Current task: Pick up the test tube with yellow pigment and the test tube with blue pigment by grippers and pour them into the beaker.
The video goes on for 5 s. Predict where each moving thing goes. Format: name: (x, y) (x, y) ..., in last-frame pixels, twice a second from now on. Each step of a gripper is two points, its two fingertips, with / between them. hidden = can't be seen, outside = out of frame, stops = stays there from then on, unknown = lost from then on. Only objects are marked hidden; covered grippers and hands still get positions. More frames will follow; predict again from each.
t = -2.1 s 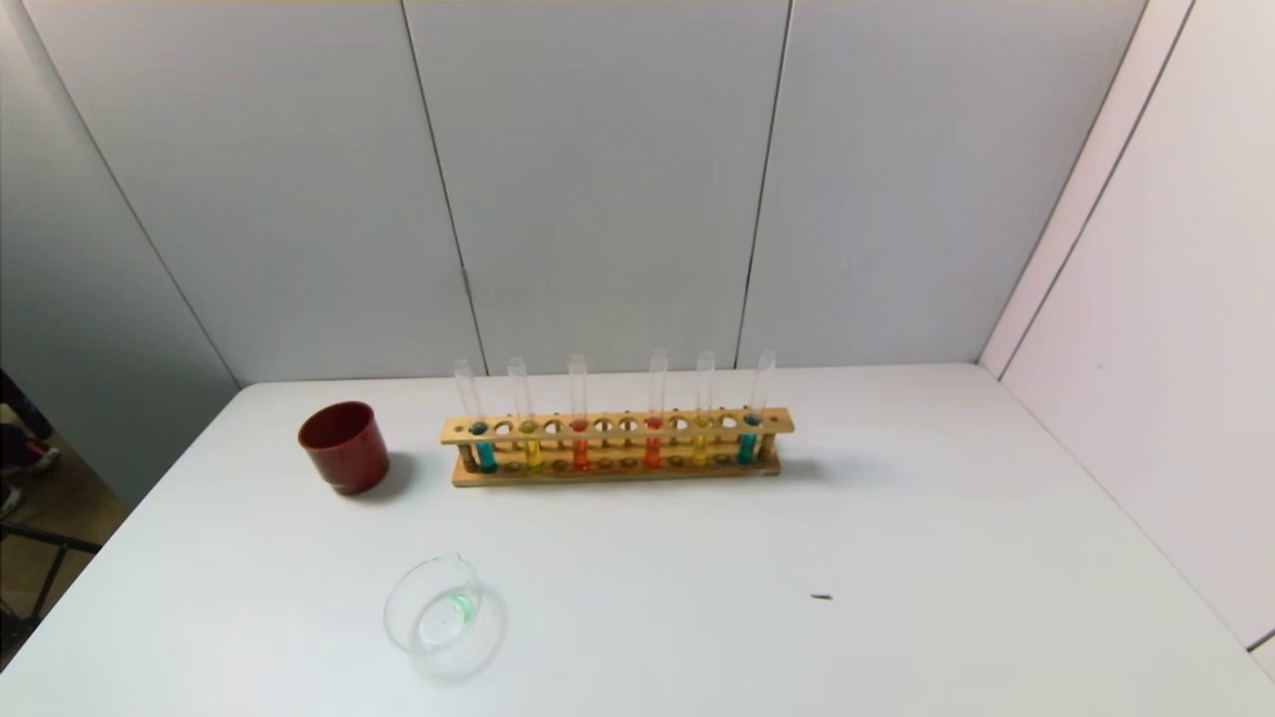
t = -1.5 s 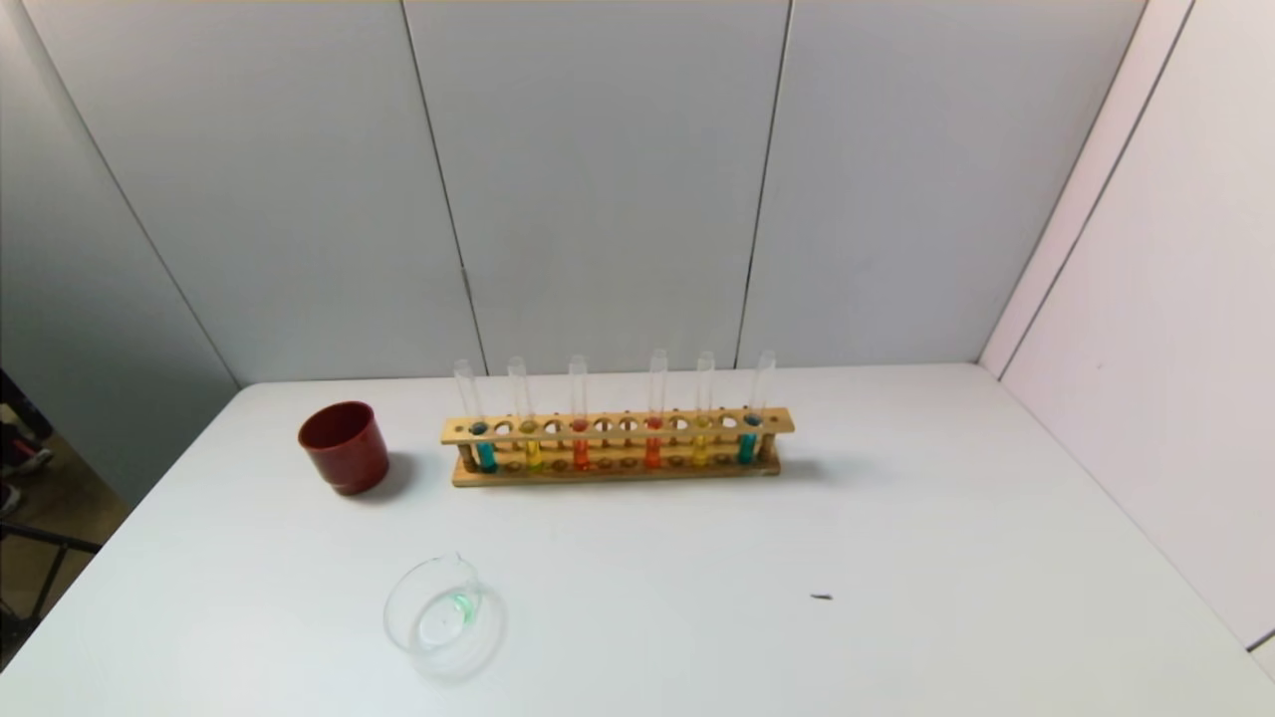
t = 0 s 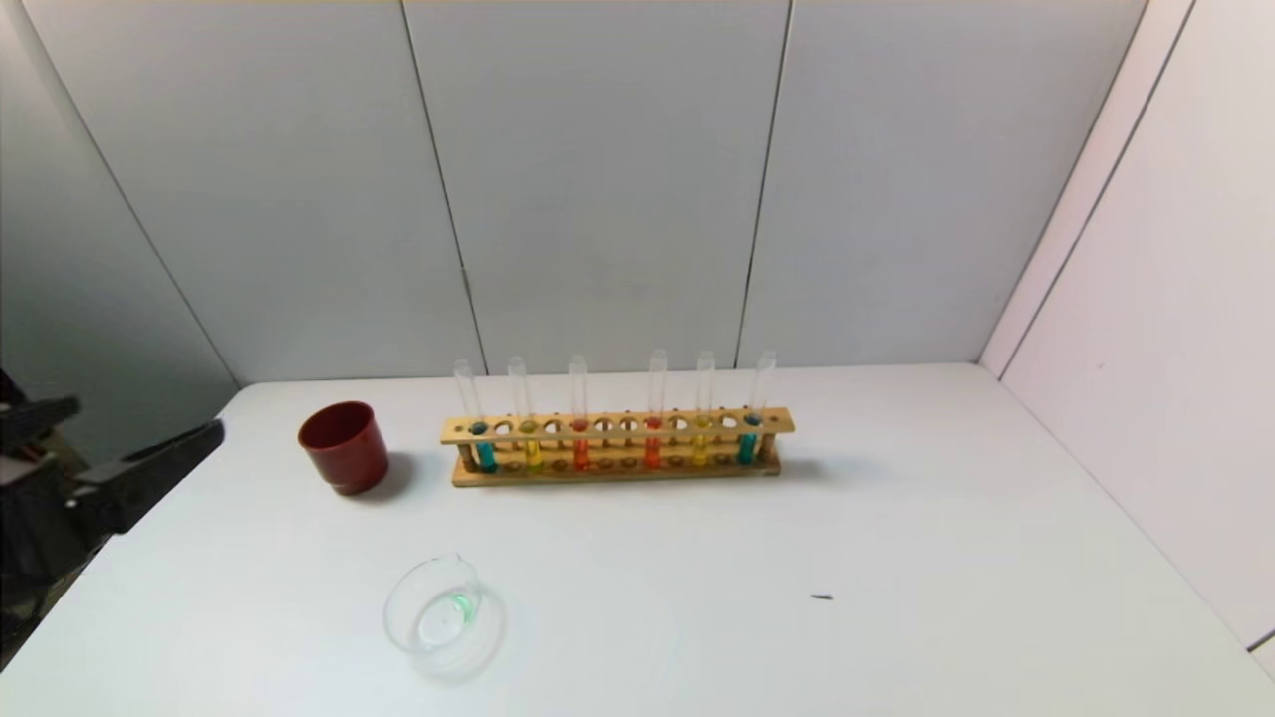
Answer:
test tube with blue liquid: (476, 416) (476, 416) (476, 416) (476, 416) (476, 416) (476, 416) (476, 416) (474, 416) (472, 416) (468, 392) (463, 364)
robot's left gripper: (116, 405)/(241, 422) (289, 357)/(386, 363) (374, 379)/(459, 384) (403, 391)/(483, 395) (422, 385)/(499, 388) (429, 385)/(505, 388) (444, 386)/(498, 389) (471, 395)/(483, 395) (468, 388)/(480, 389) (467, 364)/(479, 365) (459, 331)/(472, 331)

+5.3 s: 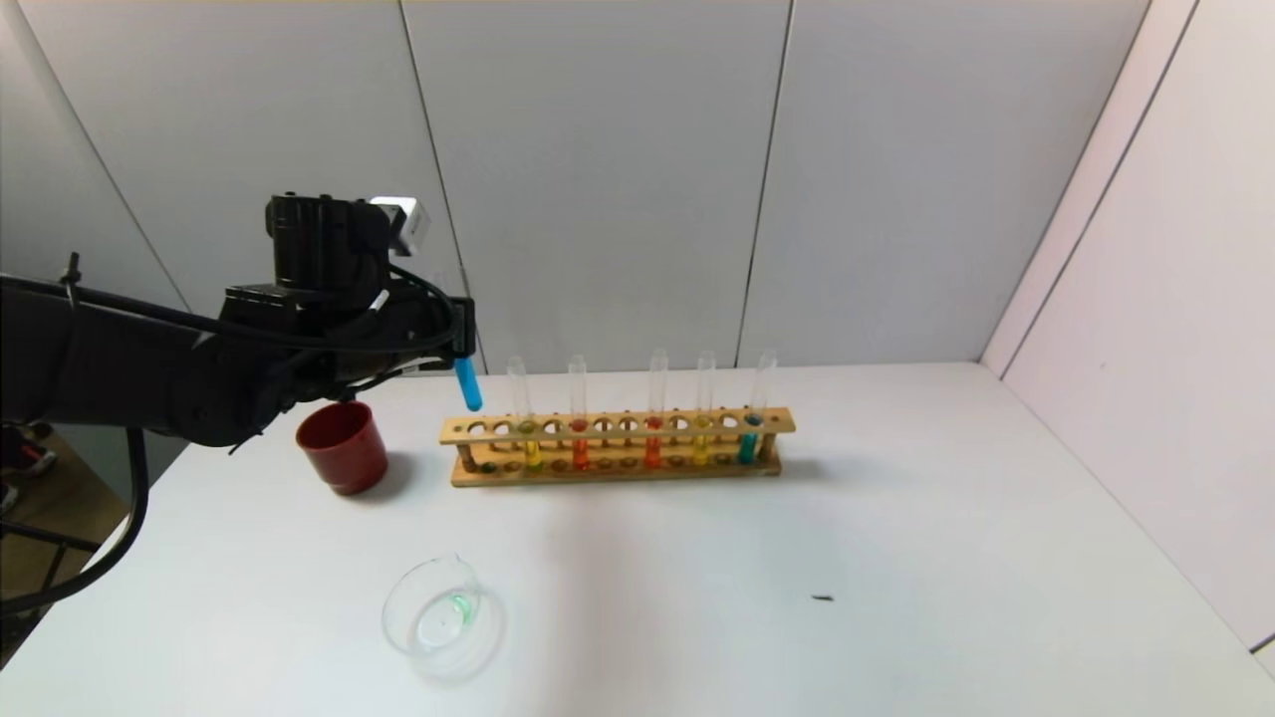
test tube with blue liquid: (460, 349) (390, 398) (321, 448) (263, 484) (261, 534) (298, 582) (315, 606) (325, 616) stops
robot's left gripper: (453, 311)/(466, 312) (413, 325)/(428, 327) (324, 414)/(342, 420) (281, 450)/(298, 459) (291, 500)/(305, 511) (347, 544)/(358, 557) (359, 565)/(368, 580) (373, 583)/(379, 598) (367, 594)/(372, 610) (370, 585)/(374, 602) (359, 594)/(361, 612)

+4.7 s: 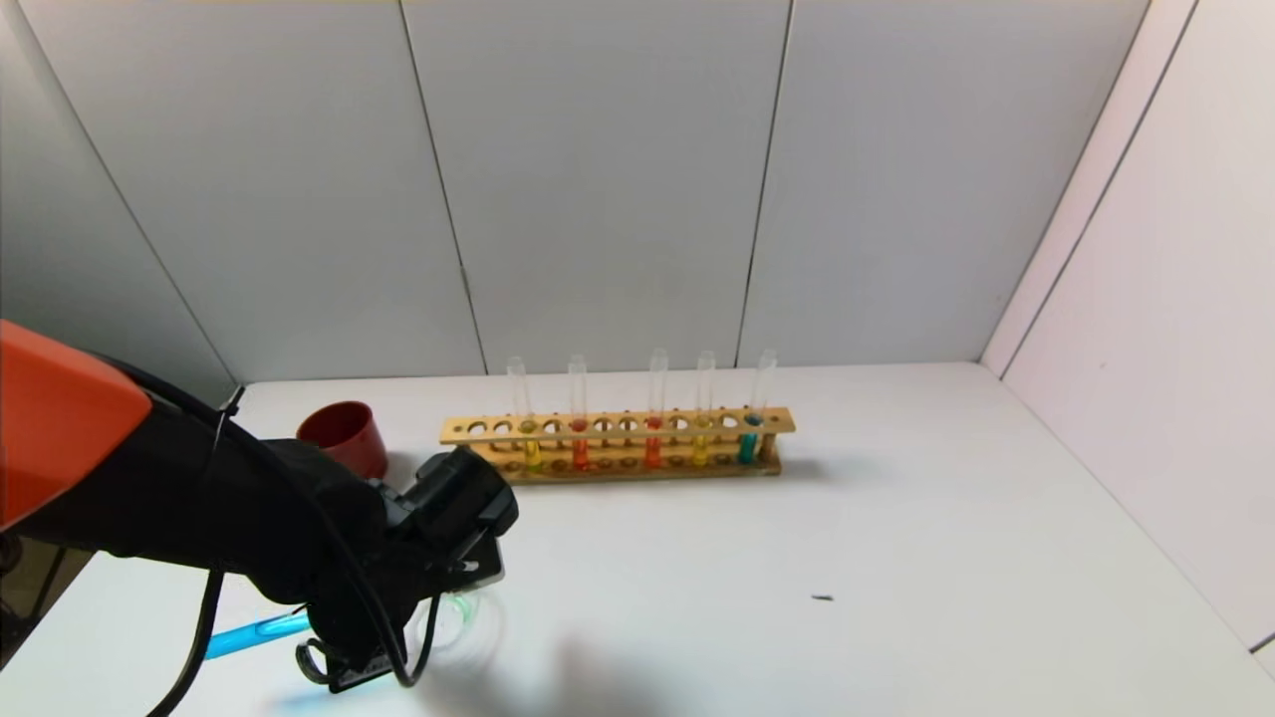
test tube with blue liquid: (323, 617) (315, 614) (306, 611) (299, 607) (304, 598) (313, 594) (325, 592) (327, 593) (333, 585) (326, 600) (315, 626)
robot's left gripper: (359, 595)/(361, 613) (360, 592)/(361, 610) (358, 589)/(359, 607) (346, 587)/(345, 605) (354, 580)/(354, 598) (362, 579)/(361, 597) (370, 583)/(368, 601) (371, 587)/(368, 605) (373, 578)/(369, 596) (379, 575)/(375, 594) (369, 584)/(366, 603)

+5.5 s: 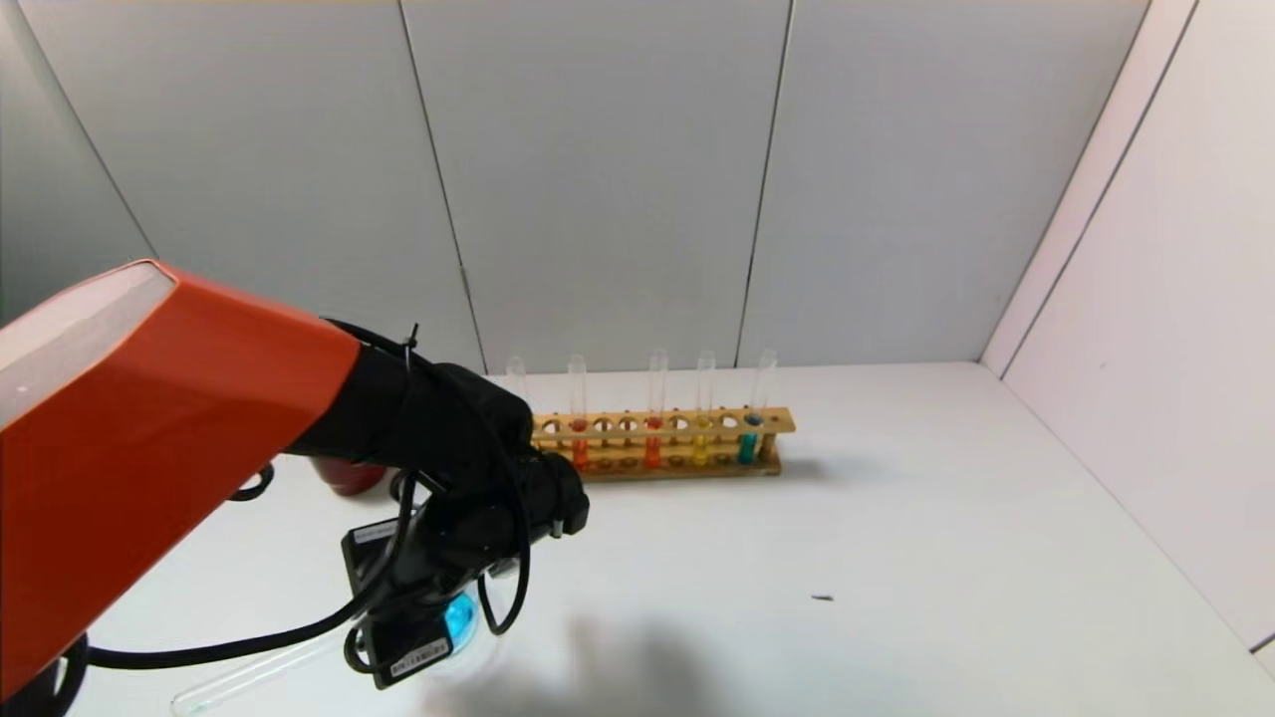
test tube with blue liquid: (305, 649) (294, 614) (296, 543) (291, 465) (291, 364) (305, 346) (325, 362) (345, 387) (354, 404) (360, 414) (361, 414)
robot's left gripper: (361, 619)/(366, 637) (346, 567)/(356, 581) (348, 500)/(361, 510) (316, 416)/(332, 421) (297, 325)/(314, 327) (306, 317)/(322, 318) (330, 325)/(345, 326) (358, 360)/(372, 360) (360, 384)/(375, 385) (322, 371)/(391, 376) (330, 374)/(429, 377)

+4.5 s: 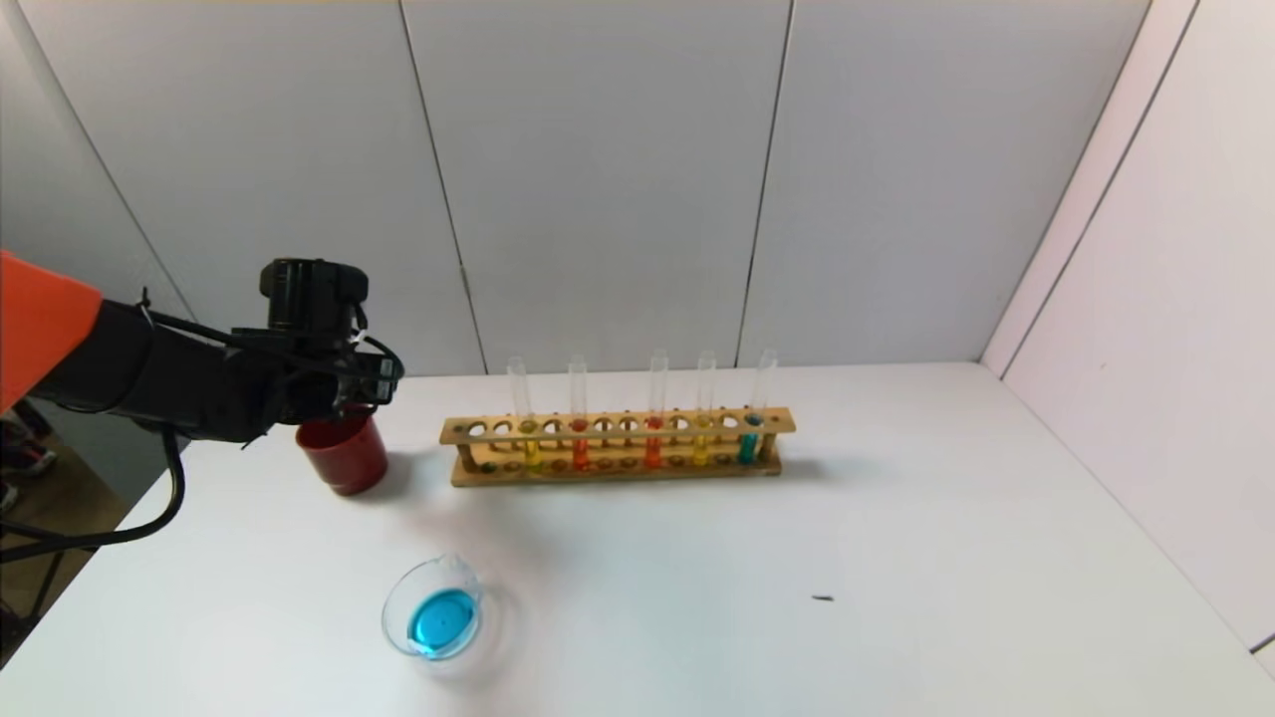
test tube with yellow liquid: (526, 414) (526, 414) (526, 414) (526, 414) (526, 414) (526, 414) (526, 414) (526, 414) (527, 413) (525, 395) (509, 361)
robot's left gripper: (319, 370)/(392, 375) (333, 376)/(433, 378) (391, 401)/(493, 401) (453, 404)/(548, 407) (468, 393)/(557, 395) (469, 376)/(553, 377) (479, 382)/(560, 383) (507, 384)/(538, 385) (520, 384)/(533, 385) (518, 366)/(532, 367) (506, 334)/(521, 335)

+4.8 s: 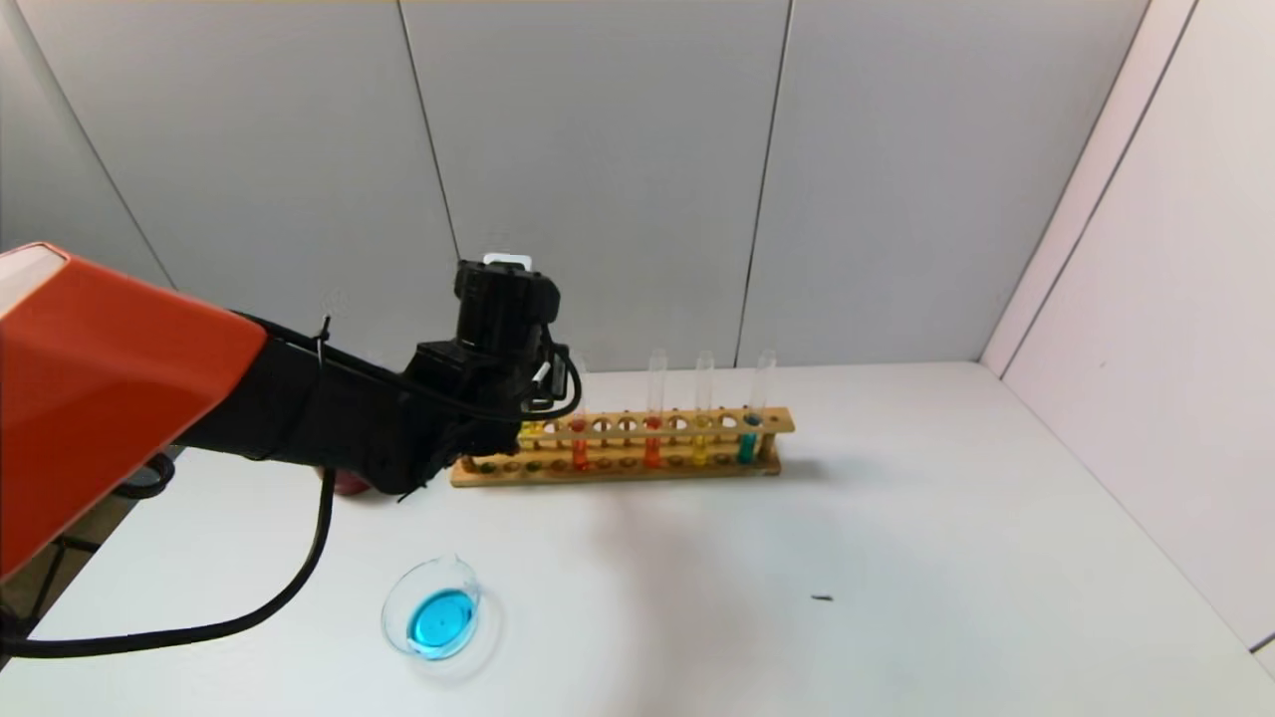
test tube with yellow liquid: (522, 376) (490, 339) (458, 301) (412, 383) (366, 464) (327, 539) (319, 584) (309, 600) (309, 613) (304, 607) (325, 601)
robot's left gripper: (512, 349)/(526, 350) (496, 300)/(511, 301) (452, 260)/(469, 261) (385, 312)/(405, 314) (344, 424)/(364, 428) (337, 498)/(356, 503) (336, 541)/(352, 550) (344, 565)/(356, 577) (345, 574)/(353, 589) (334, 582)/(339, 598) (375, 569)/(379, 585)

